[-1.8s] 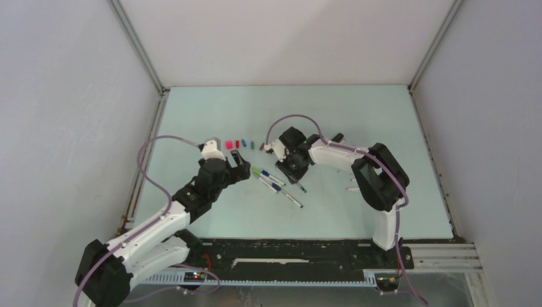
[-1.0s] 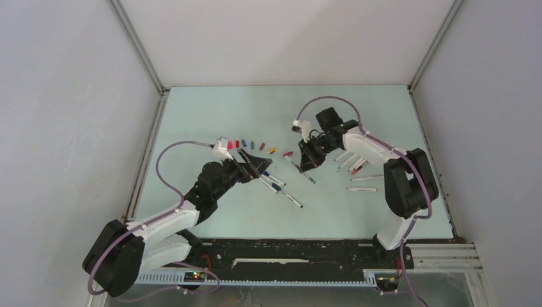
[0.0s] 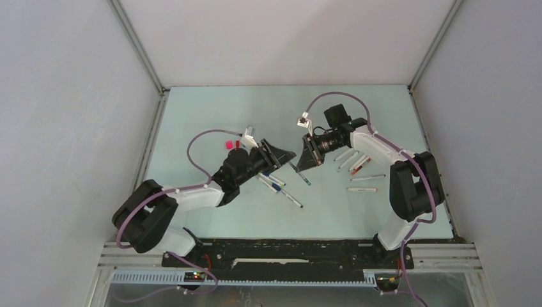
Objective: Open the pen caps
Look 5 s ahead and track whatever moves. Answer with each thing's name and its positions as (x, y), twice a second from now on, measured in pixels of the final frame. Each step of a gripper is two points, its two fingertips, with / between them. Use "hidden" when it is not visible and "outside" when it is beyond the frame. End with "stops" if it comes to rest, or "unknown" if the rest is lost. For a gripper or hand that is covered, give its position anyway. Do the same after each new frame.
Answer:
thin dark green pen: (300, 173) (300, 172) (302, 175) (307, 182) (313, 182) (318, 182) stops
robot's left gripper: (290, 157)/(295, 154) (293, 156)/(293, 156) (280, 140)/(280, 140) (241, 123)/(241, 123) (235, 176)/(235, 176) (234, 176)/(236, 174) (225, 179)/(233, 174) (214, 172)/(233, 163) (218, 173)/(235, 164) (225, 172)/(241, 164) (247, 171)/(256, 163)
robot's right gripper: (296, 170)/(296, 170) (295, 171)/(297, 169) (292, 173)/(292, 172) (302, 184)/(303, 184) (317, 182)/(319, 180) (316, 184)/(320, 180) (310, 176)/(314, 170) (289, 193)/(292, 183) (291, 199)/(294, 192) (295, 194)/(295, 194) (295, 185)/(295, 185)

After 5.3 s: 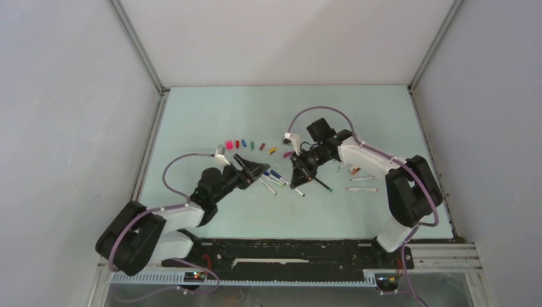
long white marker with blue cap: (288, 183) (288, 183) (289, 184) (294, 186) (302, 189) (310, 193) (315, 195) stops
robot's left gripper: (261, 172)/(268, 165) (274, 166)/(278, 162) (280, 164)/(280, 164) (283, 163)/(283, 163) (248, 134)/(248, 134) (229, 158)/(229, 158) (226, 180)/(226, 180) (221, 182)/(227, 178) (216, 172)/(231, 162) (220, 173)/(235, 164) (221, 173)/(236, 164)
robot's right gripper: (292, 186)/(292, 186) (291, 185)/(291, 185) (291, 185)/(291, 184) (289, 185)/(291, 183) (292, 185)/(292, 185) (310, 203)/(311, 202) (315, 198)/(317, 196) (310, 194)/(314, 189) (278, 174)/(279, 170) (275, 177)/(277, 174) (277, 179)/(279, 176)

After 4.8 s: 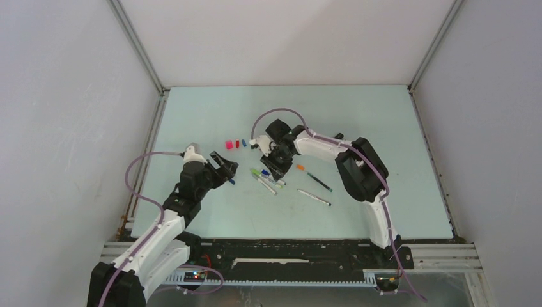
short white marker with blue cap: (274, 177) (276, 173) (277, 170) (268, 170) (269, 171) (272, 177) (286, 199) (305, 201) stops
robot's left gripper: (221, 172)/(235, 164) (228, 176)/(241, 167) (244, 168)/(250, 158) (256, 165)/(261, 157) (263, 160)/(263, 160) (264, 160)/(264, 160) (231, 127)/(231, 127) (222, 169)/(222, 169) (219, 186)/(221, 184) (210, 191)/(218, 181) (213, 178)/(225, 168)
robot's right gripper: (276, 180)/(278, 176) (278, 176)/(278, 176) (279, 167)/(279, 167) (270, 171)/(270, 171) (268, 174)/(269, 172) (268, 173)/(268, 173) (284, 199)/(284, 199) (304, 202)/(304, 201) (303, 203)/(306, 198) (273, 177)/(276, 170) (273, 184)/(276, 179)

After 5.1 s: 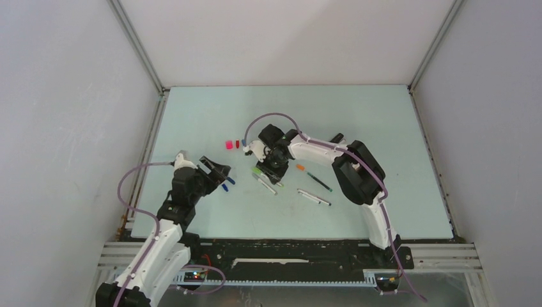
white marker with lime green cap: (268, 177) (273, 172) (270, 172) (265, 174) (265, 176) (275, 185) (291, 199) (300, 202) stops
robot's left gripper: (216, 178)/(228, 167) (228, 173)/(237, 162) (239, 170)/(246, 160) (250, 163)/(252, 160) (254, 161)/(254, 161) (253, 159)/(253, 159) (219, 138)/(219, 138) (214, 185)/(214, 185) (212, 191)/(216, 185) (206, 187)/(215, 173) (224, 180)/(231, 170)
robot's right gripper: (274, 183)/(276, 179) (280, 178)/(280, 178) (274, 175)/(274, 175) (271, 178)/(271, 178) (269, 182)/(270, 179) (269, 180)/(269, 180) (297, 205)/(298, 205) (304, 205)/(307, 200) (285, 194)/(288, 187) (268, 190)/(272, 184) (271, 185)/(271, 185)

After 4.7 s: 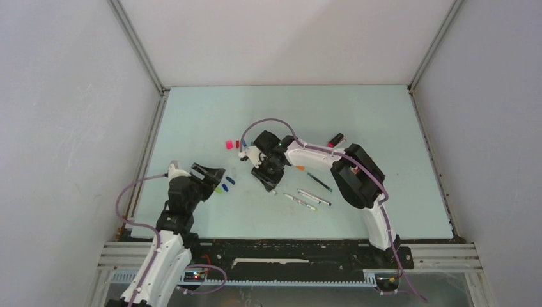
white marker with grey cap: (265, 184) (268, 179) (257, 190) (253, 194) (254, 193) (260, 185) (263, 178) (262, 179) (261, 180) (267, 185) (280, 199)
robot's left gripper: (214, 183)/(223, 170) (228, 179)/(234, 169) (242, 175)/(246, 166) (236, 174)/(242, 166) (207, 184)/(217, 170) (211, 183)/(220, 169) (234, 172)/(241, 161) (246, 170)/(251, 161) (252, 164)/(252, 164) (257, 163)/(257, 163) (214, 129)/(214, 129)
robot's right gripper: (269, 190)/(271, 186) (274, 182)/(274, 182) (265, 183)/(265, 183) (263, 189)/(265, 185) (258, 197)/(260, 191) (264, 187)/(264, 187) (271, 178)/(271, 178) (265, 181)/(265, 181) (264, 182)/(264, 182) (263, 182)/(263, 182) (280, 201)/(280, 201)

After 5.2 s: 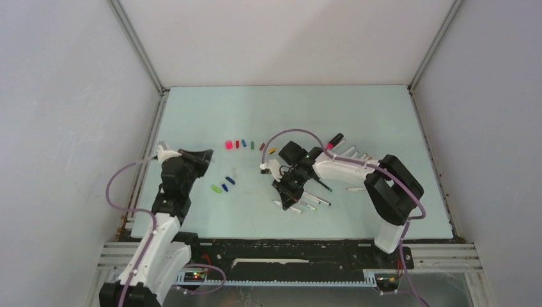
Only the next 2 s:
robot's left gripper: (210, 151)/(210, 151) (205, 193)/(205, 193) (200, 200)/(207, 190) (199, 171)/(215, 157) (192, 135)/(211, 125)
robot's right gripper: (285, 207)/(285, 206) (289, 206)/(290, 205) (289, 207)/(291, 201) (323, 156)/(328, 148) (381, 126)/(405, 120)

